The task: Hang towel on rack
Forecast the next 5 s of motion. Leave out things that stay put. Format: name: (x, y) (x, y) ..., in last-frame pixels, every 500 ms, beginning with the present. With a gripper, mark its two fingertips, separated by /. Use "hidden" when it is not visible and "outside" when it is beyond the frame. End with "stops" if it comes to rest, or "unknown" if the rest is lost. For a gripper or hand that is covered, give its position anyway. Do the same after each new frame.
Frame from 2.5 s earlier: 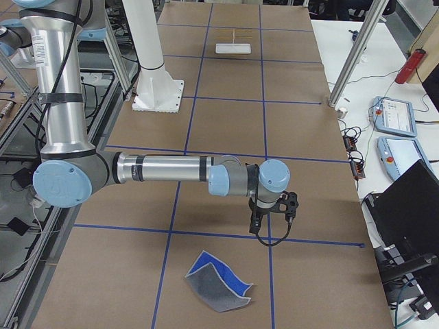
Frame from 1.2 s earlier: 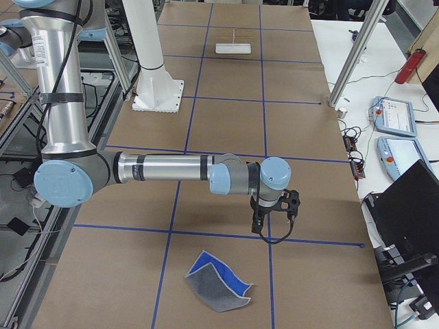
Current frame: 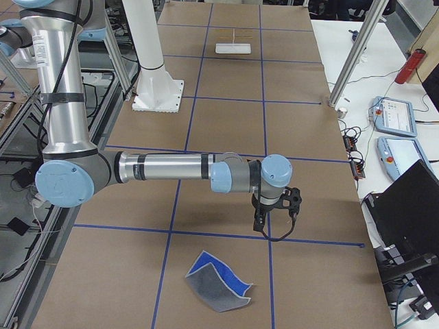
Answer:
robot's right gripper: (260, 203)/(257, 226) (260, 199)/(258, 223) (259, 203)/(256, 226) (258, 209)/(254, 232) (251, 234)/(249, 258) (237, 261)/(236, 286) (231, 281)/(229, 308) (234, 285)/(233, 312) (236, 285)/(235, 312) (234, 282)/(233, 307) (233, 288)/(232, 301)

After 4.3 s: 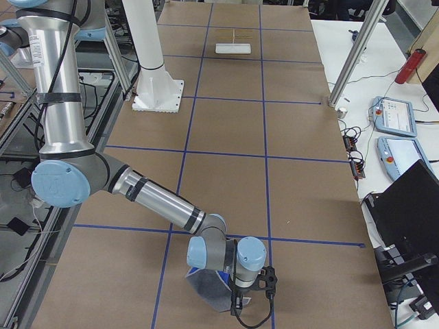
grey and blue towel: (218, 282) (218, 282) (233, 257) (258, 217) (282, 176) (280, 136) (260, 97) (253, 89) (247, 83) (241, 78) (241, 77)
robot's left gripper: outside outside outside outside outside (266, 9)/(270, 13) (260, 31)/(269, 34) (260, 44)/(272, 43) (253, 56)/(267, 54) (244, 61)/(259, 59) (241, 61)/(255, 58)
robot's right gripper: (235, 283)/(234, 310) (233, 282)/(232, 306) (237, 291)/(237, 293) (267, 261)/(267, 262) (296, 181)/(297, 182) (290, 121)/(290, 121) (264, 86)/(264, 87) (244, 73)/(244, 73) stops

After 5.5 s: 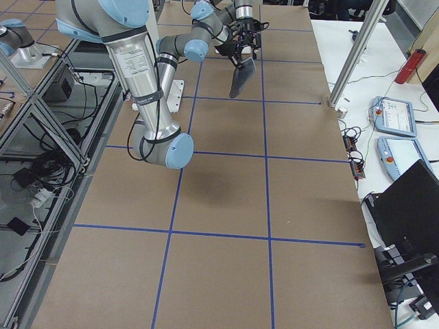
grey and blue towel: (241, 77) (243, 76) (245, 76) hidden hidden hidden (240, 34) (239, 34) (238, 33) (238, 35) (239, 39)
robot's left gripper: (240, 63)/(254, 60) (243, 65)/(249, 63) (249, 61)/(250, 61) (256, 43)/(256, 42) (258, 30)/(259, 30) (250, 24)/(251, 24) (243, 16)/(243, 16) (237, 14)/(237, 14) (237, 15)/(237, 15) (236, 15)/(237, 15) (238, 10)/(242, 13)
robot's right gripper: (242, 69)/(242, 69) (241, 69)/(241, 69) (238, 66)/(240, 70) (237, 78)/(242, 89) (248, 99)/(253, 110) (256, 112)/(260, 125) (258, 115)/(262, 130) (258, 115)/(261, 130) (259, 115)/(262, 130) (260, 115)/(263, 130) (259, 122)/(261, 137)

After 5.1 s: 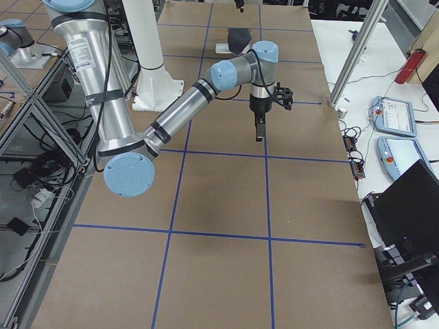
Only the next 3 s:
robot's left gripper: (240, 9)/(243, 13) (245, 2)/(245, 8) outside/(247, 2) outside outside stops
robot's right gripper: (257, 126)/(259, 142) (258, 145)/(256, 162) (264, 174)/(261, 195) (261, 206)/(258, 230) (259, 217)/(257, 242) stops

